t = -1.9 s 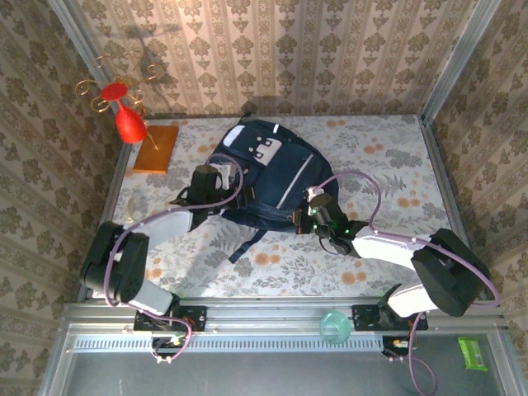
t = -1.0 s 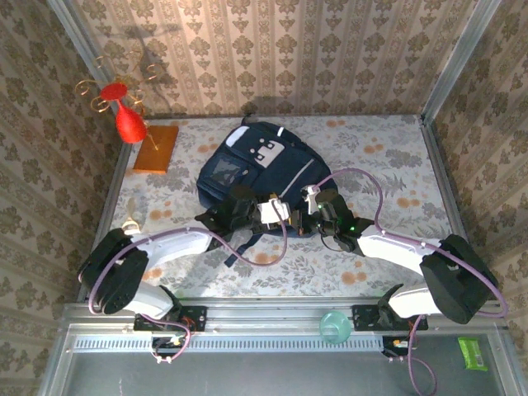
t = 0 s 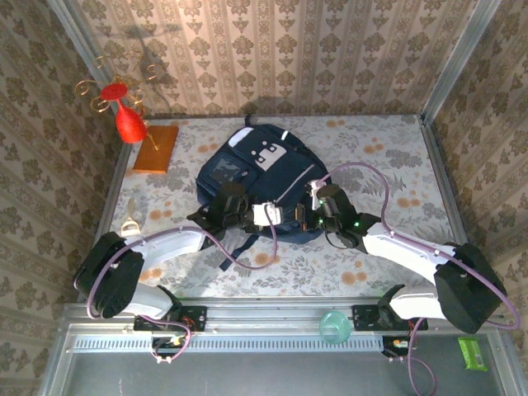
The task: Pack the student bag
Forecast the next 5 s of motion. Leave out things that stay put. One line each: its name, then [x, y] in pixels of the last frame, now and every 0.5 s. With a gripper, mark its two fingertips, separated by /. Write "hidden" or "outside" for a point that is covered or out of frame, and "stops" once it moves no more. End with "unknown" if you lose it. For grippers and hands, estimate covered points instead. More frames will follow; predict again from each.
navy blue backpack: [265, 182] [264, 185] [262, 188] [261, 191] [260, 193] [260, 195] [258, 197] [257, 197] [256, 199] stops
left gripper: [285, 212]/[285, 217] [286, 212]/[286, 217] [287, 213]/[287, 218] [287, 213]/[287, 218] [288, 212]/[288, 217] [288, 211]/[288, 216] [282, 210]/[282, 215] [267, 206]/[268, 216] [264, 200]/[270, 221] [279, 205]/[282, 221] [272, 214]/[272, 219]

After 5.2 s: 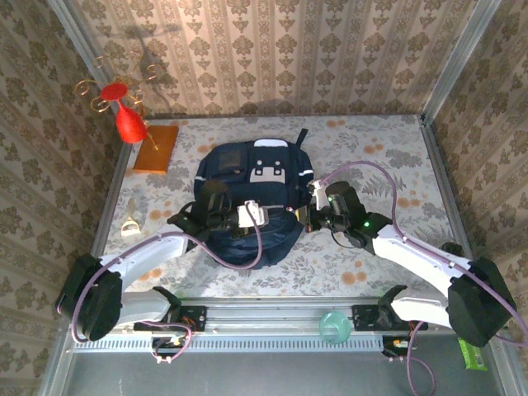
left gripper: [269, 216]/[269, 221] [266, 217]/[266, 222] [265, 220]/[265, 224] [265, 221]/[265, 225] [265, 222]/[265, 226] [266, 222]/[266, 227] [273, 225]/[272, 229] [278, 214]/[279, 229] [233, 190]/[255, 210] [160, 186]/[208, 192] [146, 198]/[193, 196]
right gripper: [295, 215]/[295, 211] [294, 215]/[294, 210] [300, 211]/[300, 207] [299, 212]/[299, 208] [302, 197]/[302, 192] [292, 178]/[293, 174] [296, 177]/[297, 173] [318, 179]/[319, 174] [335, 178]/[358, 176] [354, 190]/[404, 197] [358, 192]/[404, 198]

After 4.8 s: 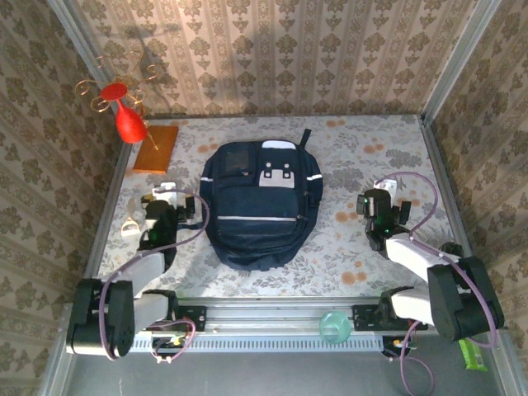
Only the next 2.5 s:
left gripper: [144, 199]/[192, 198] [150, 196]/[194, 194] [145, 190]/[189, 186] stops
right gripper: [360, 198]/[407, 204] [355, 184]/[400, 188] [350, 186]/[394, 188] stops

